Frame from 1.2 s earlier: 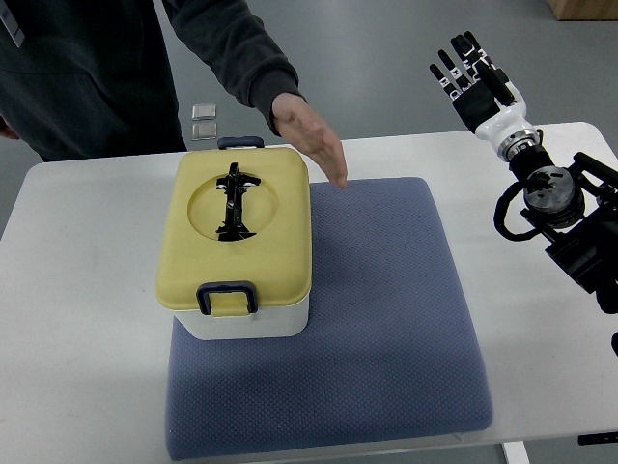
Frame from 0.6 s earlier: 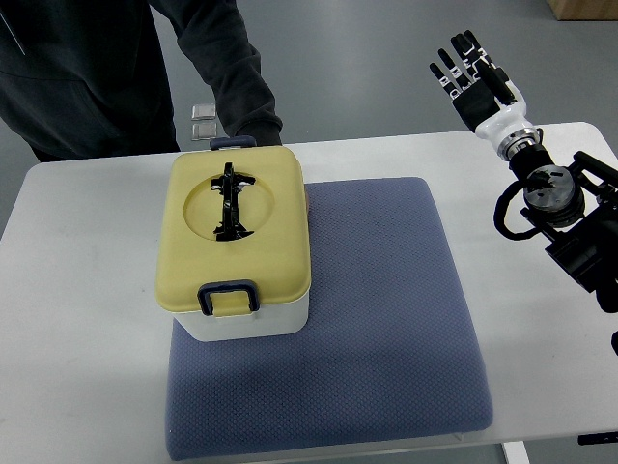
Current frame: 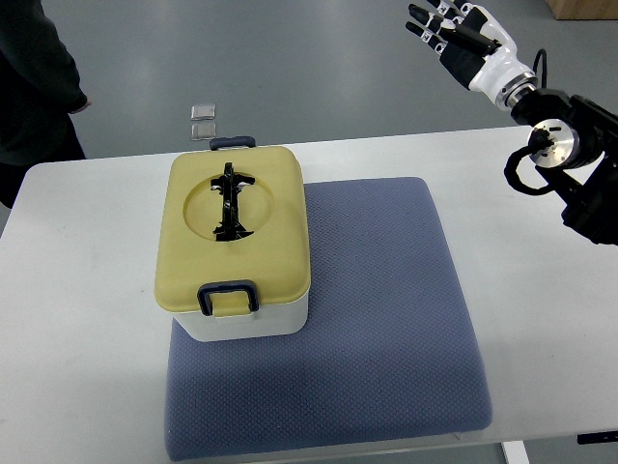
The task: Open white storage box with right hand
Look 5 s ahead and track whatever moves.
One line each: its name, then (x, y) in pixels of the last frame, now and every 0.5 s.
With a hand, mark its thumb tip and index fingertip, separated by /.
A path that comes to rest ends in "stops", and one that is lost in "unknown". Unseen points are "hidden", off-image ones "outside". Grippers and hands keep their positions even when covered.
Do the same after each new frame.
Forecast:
yellow lid with black handle: (234, 228) (234, 228) (234, 228) (234, 228) (236, 229) (238, 230) (219, 188) (382, 101) (454, 166) (416, 216) (387, 231)
white and black robot hand: (441, 32)/(428, 0) (383, 90)/(343, 59) (326, 147)/(258, 118) (277, 193)/(193, 168) (264, 192)/(207, 181) (251, 191)/(221, 194) (239, 131)/(209, 131) (403, 51)/(366, 47) (464, 128)/(437, 123) (419, 180)/(395, 173) (412, 184)/(374, 161)

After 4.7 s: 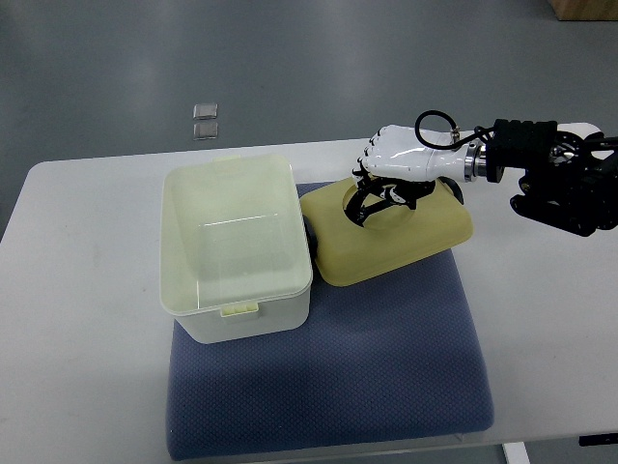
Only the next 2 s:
white and black robot hand: (387, 194)/(363, 187) (428, 178)/(381, 144) (452, 168)/(391, 119) outside (463, 41)/(456, 13)

